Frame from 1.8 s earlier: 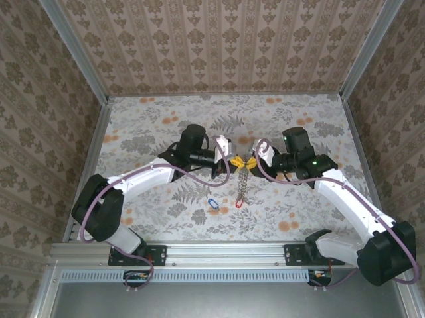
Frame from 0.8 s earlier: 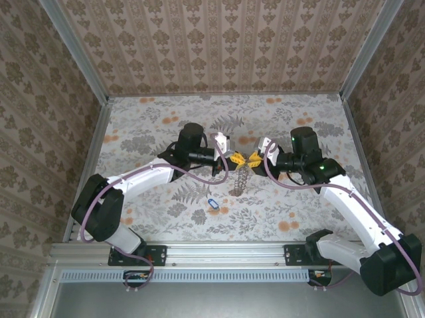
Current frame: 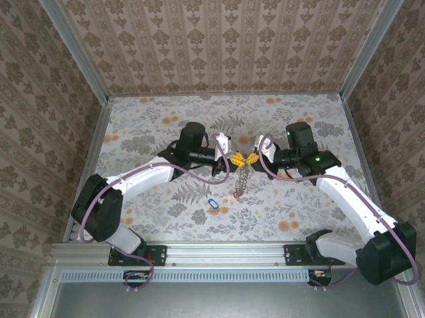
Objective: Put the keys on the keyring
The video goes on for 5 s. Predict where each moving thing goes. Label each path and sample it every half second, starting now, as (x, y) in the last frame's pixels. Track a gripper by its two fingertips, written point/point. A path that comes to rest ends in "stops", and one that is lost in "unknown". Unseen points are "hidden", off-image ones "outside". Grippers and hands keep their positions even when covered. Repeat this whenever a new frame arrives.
key with red tag: (236, 195) (239, 197) (242, 198) (244, 199) (244, 199) (245, 197) stops
robot's right gripper: (247, 162)/(247, 161) (248, 165)/(248, 165) (248, 165)/(248, 165) (248, 164)/(249, 162) (248, 162)/(249, 161) (249, 162)/(251, 158) (253, 164)/(253, 164) (251, 169)/(252, 168) (255, 169)/(255, 169) (257, 168)/(257, 168) (258, 172)/(259, 171)

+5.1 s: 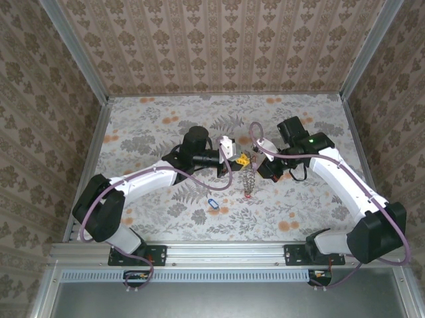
metal keyring disc: (248, 173) (247, 178) (245, 178) (242, 171) (251, 186) (255, 194) (256, 194) (256, 193) (256, 194) (256, 194) (254, 188)
key with red tag: (248, 195) (243, 197) (240, 200) (237, 199) (230, 197) (228, 197) (228, 197) (228, 197) (229, 197) (229, 195) (229, 191)
key with pink tag: (254, 165) (254, 165) (250, 164) hidden hidden (280, 206) (280, 206) (280, 206) (280, 206) (279, 207) hidden
robot's left gripper: (248, 162)/(248, 162) (246, 166)/(246, 166) (244, 167)/(244, 167) (243, 165)/(243, 165) (264, 181)/(264, 181) (273, 185)/(273, 189) (247, 176)/(250, 181) (241, 180)/(244, 182) (239, 185)/(242, 186) (240, 183)/(242, 184) (238, 179)/(241, 181)
robot's right gripper: (258, 173)/(258, 172) (259, 171)/(259, 171) (261, 169)/(264, 165) (282, 151)/(294, 150) (296, 158)/(308, 163) (292, 166)/(303, 172) (275, 181)/(283, 186) (269, 185)/(277, 189) (268, 188)/(275, 191) (265, 188)/(270, 191) (267, 184)/(269, 184)

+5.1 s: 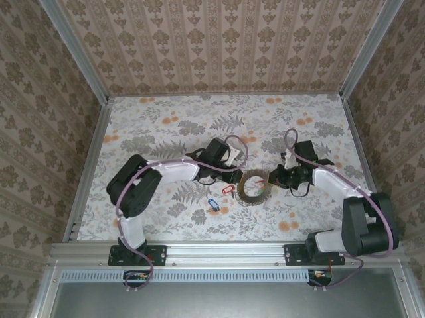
metal keyring disc: (254, 187) (252, 161) (248, 155) (244, 149) (242, 149) (240, 148) (235, 145) (232, 143) stops
key with red tag: (229, 190) hidden hidden (257, 152) (254, 151) (263, 159) (255, 157) stops
robot's left gripper: (237, 175)/(241, 177) (204, 137)/(223, 143) (205, 145)/(217, 142) (223, 143)/(231, 141) (230, 142)/(232, 141) (229, 138)/(230, 138) (224, 129)/(224, 129) stops
robot's right gripper: (268, 181)/(270, 182) (270, 159)/(270, 159) (266, 148)/(266, 148) (263, 147)/(263, 148) (260, 147)/(260, 147) (266, 147)/(269, 148) (270, 158)/(276, 156) (258, 164)/(262, 160) (247, 171)/(248, 169) (245, 170)/(247, 166) (243, 168)/(246, 164)

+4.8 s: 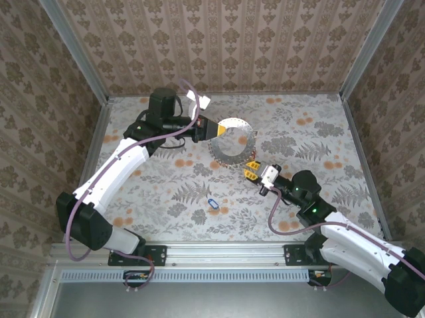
robot's left gripper: (223, 129)/(224, 129) (223, 129)/(224, 129) (223, 128)/(224, 129) (223, 128)/(224, 128) (224, 128)/(224, 128) (221, 127)/(222, 127) (221, 129)/(221, 129) (217, 132)/(217, 132) (216, 133)/(218, 132) (218, 139)/(220, 138) (219, 142)/(219, 142)
robot's right gripper: (244, 169)/(246, 165) (242, 167)/(245, 163) (243, 165)/(247, 159) (242, 164)/(246, 160) (245, 161)/(246, 159) (247, 159)/(247, 159) (246, 159)/(246, 159) (245, 159)/(246, 158) (245, 159)/(246, 158) (247, 156)/(247, 155) (250, 153)/(251, 152)

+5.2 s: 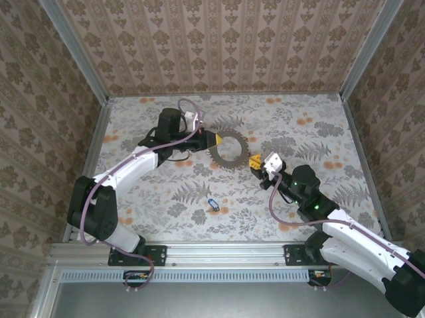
robot's right gripper: (249, 160)/(252, 157) (250, 175)/(252, 172) (244, 176)/(245, 172) (246, 169)/(250, 164) (249, 173)/(251, 170) (240, 176)/(243, 171) (239, 172)/(242, 167) (242, 172)/(245, 167) (241, 174)/(243, 170) (240, 174)/(242, 170) (241, 170)/(244, 165)

